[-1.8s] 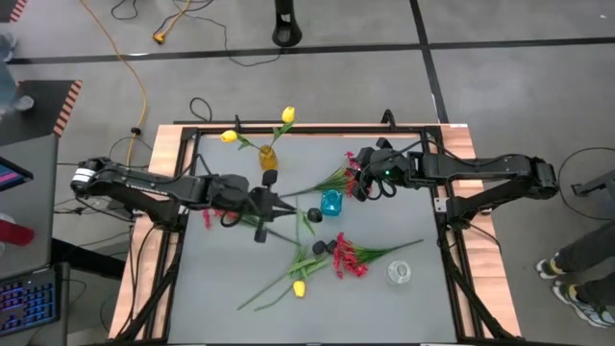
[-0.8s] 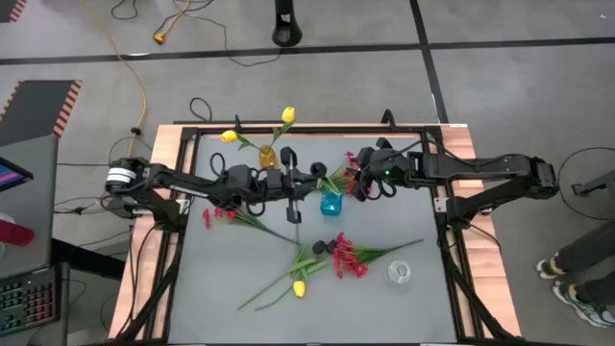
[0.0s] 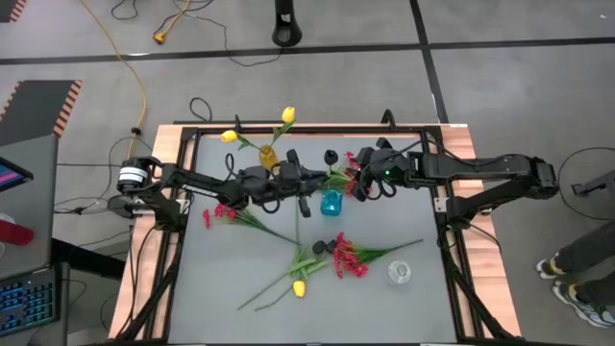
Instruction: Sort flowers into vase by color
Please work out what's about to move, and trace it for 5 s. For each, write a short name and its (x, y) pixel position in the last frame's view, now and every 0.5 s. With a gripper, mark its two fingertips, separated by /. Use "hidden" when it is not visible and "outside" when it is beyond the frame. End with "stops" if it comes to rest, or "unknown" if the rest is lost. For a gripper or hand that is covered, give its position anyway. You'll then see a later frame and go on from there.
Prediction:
black tulip: (331, 174) (324, 184) (322, 190) (322, 191) (322, 193) (322, 193) (322, 187) (326, 182) (324, 193) stops
red flower bunch: (337, 179) (337, 179) (337, 179) (337, 179) (337, 179) (337, 179) (337, 179) (337, 179) (337, 179) (340, 176) (347, 165)
robot's left gripper: (331, 175)/(331, 175) (329, 176)/(332, 186) (321, 175)/(324, 186) (302, 176)/(304, 187) (303, 190)/(304, 200) (309, 188)/(311, 198) (312, 187)/(314, 196) (309, 186)/(312, 194) (309, 190)/(310, 192) (310, 190)/(310, 190) (321, 181)/(321, 181)

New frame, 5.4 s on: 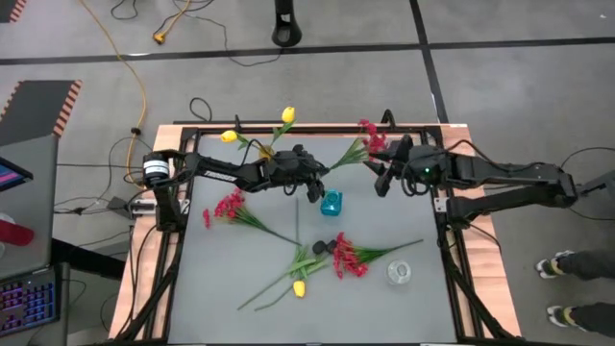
red flower bunch: (357, 151) (368, 140) (375, 132) (374, 133) (372, 134) (378, 138) (391, 152) (401, 175) (405, 199) (403, 219) (395, 230)
robot's left gripper: (329, 171)/(329, 171) (337, 161)/(337, 161) (344, 157)/(344, 157) (345, 158)/(345, 158) (345, 159)/(345, 159) (344, 157)/(347, 165) (344, 163)/(346, 174) (344, 163)/(346, 174) (331, 160)/(332, 172) (319, 168)/(320, 181) (319, 179)/(319, 192)
robot's right gripper: (364, 162)/(369, 155) (362, 166)/(367, 161) (354, 157)/(359, 152) (349, 151)/(354, 146) (351, 149)/(351, 149) (357, 156)/(358, 155) (374, 169)/(374, 167) (393, 195)/(392, 193) (407, 222)/(407, 220) (407, 238)/(407, 236) (400, 244)/(400, 242)

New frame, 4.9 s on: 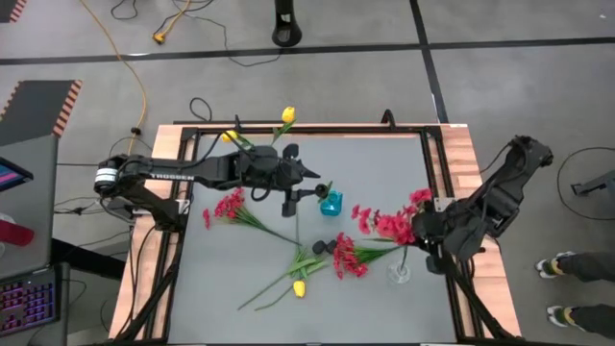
red flower bunch: (396, 229) (391, 233) (391, 233) (378, 242) (376, 243) (374, 244) (375, 241) (375, 241) (375, 245) (378, 257) (386, 278)
robot's left gripper: (319, 178)/(319, 191) (319, 178)/(319, 191) (319, 176)/(319, 189) (309, 170)/(310, 183) (301, 175)/(302, 189) (296, 197)/(294, 210) (290, 217)/(288, 230) stops
robot's right gripper: (401, 243)/(401, 241) (399, 247)/(398, 243) (399, 247)/(399, 243) (406, 256)/(404, 245) (417, 252)/(415, 241) (403, 235)/(404, 225) (399, 230)/(400, 220) (399, 225)/(401, 215) (389, 239)/(390, 230) (381, 248)/(381, 240) (378, 258)/(377, 250)

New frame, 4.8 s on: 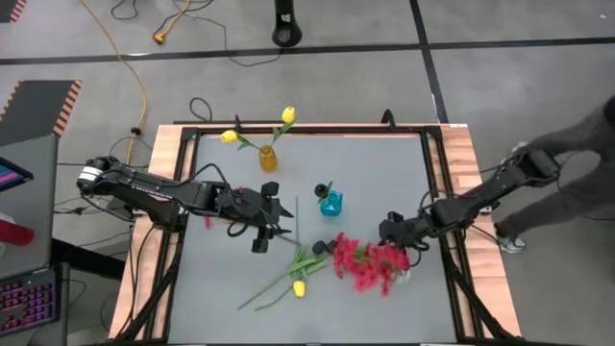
red flower bunch: (381, 264) (395, 299) (436, 289) (444, 274) (451, 259) (456, 251) stops
robot's right gripper: (380, 254)/(379, 246) (376, 257)/(376, 249) (375, 254)/(375, 247) (375, 255)/(375, 247) (374, 257)/(373, 249) (374, 256)/(373, 248) (369, 248)/(368, 240) (361, 244)/(361, 236) (365, 254)/(364, 245) (365, 260)/(364, 252) (366, 259)/(365, 253)

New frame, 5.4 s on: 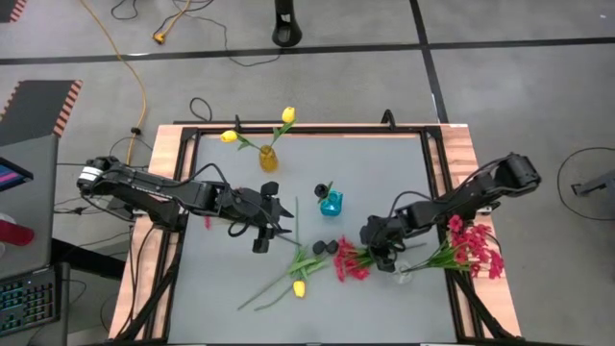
red flower bunch: (457, 253) (457, 253) (457, 253) (457, 253) (457, 255) (458, 261) stops
red flower bunch: (368, 258) (367, 240) (369, 215) (379, 182) (381, 191) (378, 204) (381, 200) (382, 200) (378, 206) (374, 212) (369, 218)
robot's left gripper: (293, 218)/(292, 231) (290, 214)/(288, 227) (289, 214)/(288, 227) (289, 214)/(288, 227) (289, 214)/(288, 227) (289, 214)/(288, 227) (291, 213)/(290, 226) (312, 205)/(311, 219) (342, 216)/(342, 231) (370, 218)/(372, 234) (372, 217)/(374, 232)
robot's right gripper: (366, 256)/(366, 256) (366, 242)/(366, 242) (372, 218)/(372, 217) (384, 185)/(384, 185) (388, 194)/(388, 194) (386, 208)/(386, 207) (390, 209)/(390, 208) (393, 202)/(393, 201) (390, 206)/(390, 205) (382, 215)/(382, 214) (377, 219)/(377, 218)

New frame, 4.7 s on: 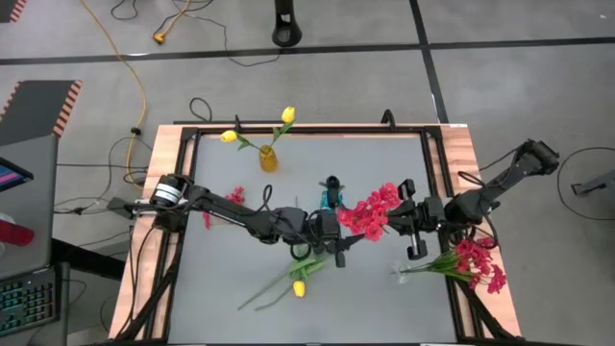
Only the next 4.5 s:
red flower bunch: (371, 214) (367, 220) (364, 215) (366, 214) (367, 222) (368, 231) (383, 241) (398, 251) (406, 255) (406, 249)
robot's left gripper: (372, 216)/(374, 231) (372, 217)/(374, 231) (373, 224)/(373, 224) (373, 230)/(373, 231) (373, 240)/(373, 240) (376, 244)/(376, 244) (402, 262)/(402, 262) (405, 258)/(405, 260) (404, 258)/(404, 267) (397, 245)/(397, 256)
robot's right gripper: (379, 216)/(379, 215) (374, 221)/(374, 220) (372, 216)/(372, 215) (375, 215)/(375, 206) (384, 193)/(386, 182) (374, 172)/(378, 163) stops

